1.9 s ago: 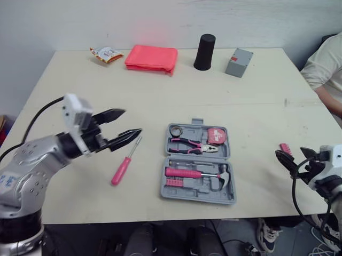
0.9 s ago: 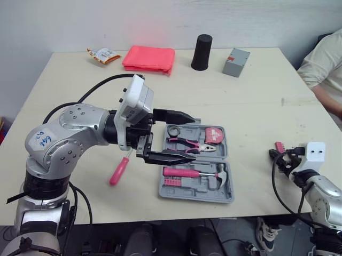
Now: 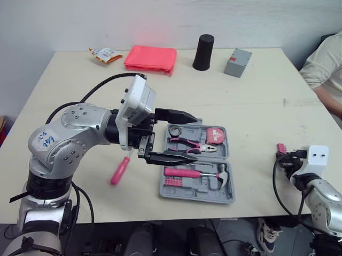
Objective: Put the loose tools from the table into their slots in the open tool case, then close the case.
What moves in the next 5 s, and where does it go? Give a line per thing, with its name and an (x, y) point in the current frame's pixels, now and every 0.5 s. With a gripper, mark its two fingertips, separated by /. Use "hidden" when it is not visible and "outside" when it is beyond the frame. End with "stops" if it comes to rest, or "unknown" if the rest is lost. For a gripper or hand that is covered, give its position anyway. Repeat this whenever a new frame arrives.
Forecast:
pink bit holder: (282, 149) (244, 146) (209, 180) (203, 184) stops
left gripper: (198, 121)/(198, 159) (180, 140)/(178, 173) (167, 163)/(162, 198) (166, 166)/(162, 201) (168, 163)/(166, 197) (169, 161)/(168, 195) (171, 158)/(169, 193) (151, 154)/(157, 181) (94, 161)/(111, 177) (55, 172)/(79, 180) (101, 164)/(121, 175)
right gripper: (277, 153)/(286, 151) (244, 153)/(248, 145) (212, 186)/(212, 175) (206, 189)/(205, 177) (204, 192)/(202, 175) (200, 180)/(200, 171) (201, 181)/(202, 176) (216, 175)/(218, 165) (257, 164)/(269, 151) (284, 151)/(303, 135) (234, 150)/(243, 124)

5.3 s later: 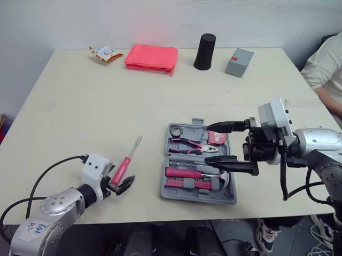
pink-handled screwdriver: (126, 162) (122, 160) (148, 171) (174, 182) (200, 194) stops
left gripper: (114, 166)/(135, 176) (113, 166)/(123, 170) (136, 173)/(144, 179) (159, 179)/(164, 189) (183, 186)/(185, 198) (189, 185)/(192, 197) (193, 190)/(192, 194) (192, 191)/(191, 195) (195, 191)/(193, 195) (197, 191)/(196, 195) (187, 179)/(186, 182)
right gripper: (204, 161)/(206, 128) (203, 162)/(204, 131) (216, 177)/(216, 146) (230, 193)/(228, 162) (244, 208)/(240, 178) (242, 207)/(239, 178) (240, 207)/(239, 178) (239, 207)/(238, 180) (238, 207)/(238, 179) (238, 207)/(238, 179) (242, 195)/(243, 174)

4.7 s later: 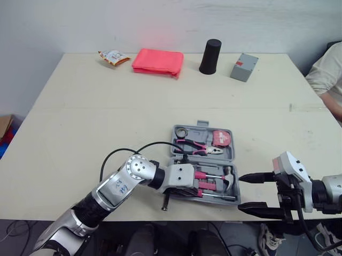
grey plastic tool case: (203, 165) (203, 165) (203, 165) (203, 165) (199, 163) (196, 165) (196, 165) (196, 165) (196, 165) (196, 165) (198, 163)
left gripper: (198, 191)/(197, 195) (179, 170)/(179, 173) (160, 149)/(160, 151) (172, 151)/(172, 154) (170, 156)/(169, 158) (168, 158)/(167, 161) (124, 150)/(126, 152) (130, 144)/(147, 154) (146, 145)/(156, 152) (162, 145)/(164, 149) (164, 143)/(164, 146)
right gripper: (237, 207)/(238, 179) (245, 186)/(246, 170) (252, 166)/(253, 162) (234, 164)/(234, 161) (228, 159)/(227, 156) (226, 161)/(224, 158) (245, 165)/(248, 157) (237, 156)/(252, 146) (230, 153)/(239, 146) (223, 150)/(225, 146) (222, 148)/(222, 145)

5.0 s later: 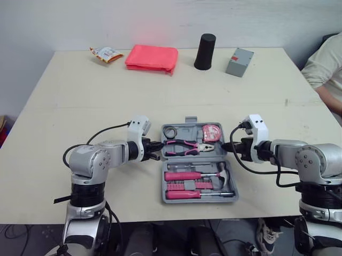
pink bit holder: (204, 185) (201, 182) (197, 164) hidden hidden hidden hidden hidden hidden hidden hidden
pink-handled screwdriver: (199, 195) (196, 191) (191, 172) hidden hidden hidden hidden hidden hidden hidden hidden
grey plastic tool case: (198, 163) (195, 159) (192, 138) (192, 148) (191, 158) (190, 166) (194, 163) (198, 162) (198, 162) (197, 164) (195, 164)
left gripper: (164, 143)/(164, 146) (162, 140)/(162, 142) (160, 123)/(160, 126) (141, 128)/(144, 132) (122, 133)/(128, 139) (123, 133)/(126, 136) (149, 144)/(150, 146) (166, 148)/(166, 150) (203, 155)/(203, 157) (202, 158)/(201, 160) (201, 158)/(200, 160)
right gripper: (222, 148)/(222, 145) (220, 145)/(220, 142) (219, 129)/(220, 126) (223, 157)/(223, 150) (226, 186)/(227, 174) (223, 206)/(223, 201) (220, 188)/(220, 184) (224, 171)/(225, 169) (216, 187)/(217, 185) (211, 185)/(212, 183) (206, 184)/(207, 181)

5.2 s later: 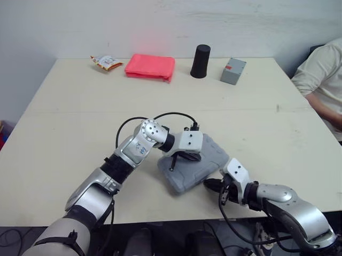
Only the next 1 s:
left gripper: (201, 157)/(200, 159) (199, 153)/(198, 155) (156, 144)/(156, 163)
right gripper: (204, 183)/(204, 181) (197, 179)/(198, 176) (235, 186)/(239, 165)

